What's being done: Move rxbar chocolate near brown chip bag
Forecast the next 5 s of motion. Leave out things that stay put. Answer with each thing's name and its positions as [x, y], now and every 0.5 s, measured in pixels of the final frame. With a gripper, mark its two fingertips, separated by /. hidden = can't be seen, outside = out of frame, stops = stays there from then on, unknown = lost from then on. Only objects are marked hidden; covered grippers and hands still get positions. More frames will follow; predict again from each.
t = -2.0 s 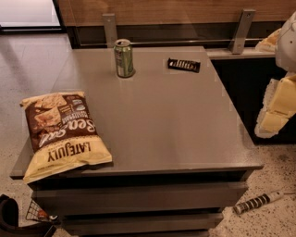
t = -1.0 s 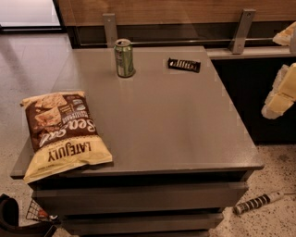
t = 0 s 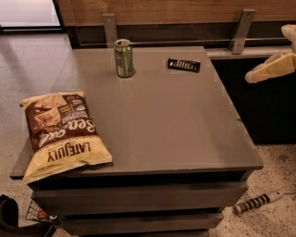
white gripper with yellow fingers: [248, 78]/[283, 30] [243, 69]/[280, 23] [235, 65]/[270, 23] [226, 62]/[255, 26] [216, 59]/[240, 29] [207, 62]/[233, 34] [193, 67]/[220, 42] [185, 70]/[211, 48] [181, 74]/[207, 53] [180, 75]/[206, 55] [179, 75]/[205, 56]

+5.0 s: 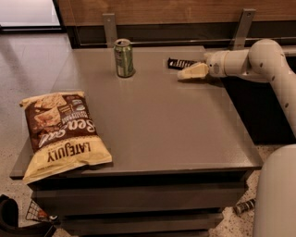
white gripper with yellow fingers: [179, 75]/[205, 56] [178, 73]/[205, 53] [177, 73]/[203, 52] [175, 73]/[200, 52] [174, 73]/[198, 53] [173, 73]/[196, 54] [172, 73]/[195, 55] [173, 69]/[187, 56] [176, 65]/[183, 57] stops

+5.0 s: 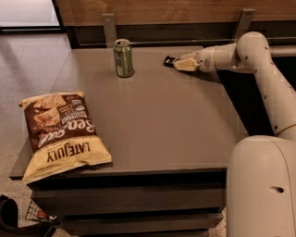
black rxbar chocolate bar: [179, 63] [187, 57] [195, 50] [200, 47] [203, 51] [193, 60] [176, 66] [170, 73] [160, 86] [150, 98] [146, 104]
white gripper with yellow fingers: [175, 65]/[182, 57] [183, 59]/[191, 50] [191, 52]/[199, 43] [197, 50]/[206, 39] [199, 55]/[209, 43] [190, 64]/[200, 50] [173, 71]/[181, 55] [167, 79]/[175, 62] [156, 91]/[165, 74] [145, 104]/[154, 87] [141, 109]/[149, 92]

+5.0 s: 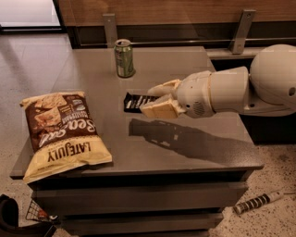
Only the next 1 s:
black rxbar chocolate bar: [146, 104] [147, 111] [155, 132]
white gripper with yellow fingers: [141, 109]/[149, 92] [139, 111]/[148, 92] [136, 116]/[149, 88]

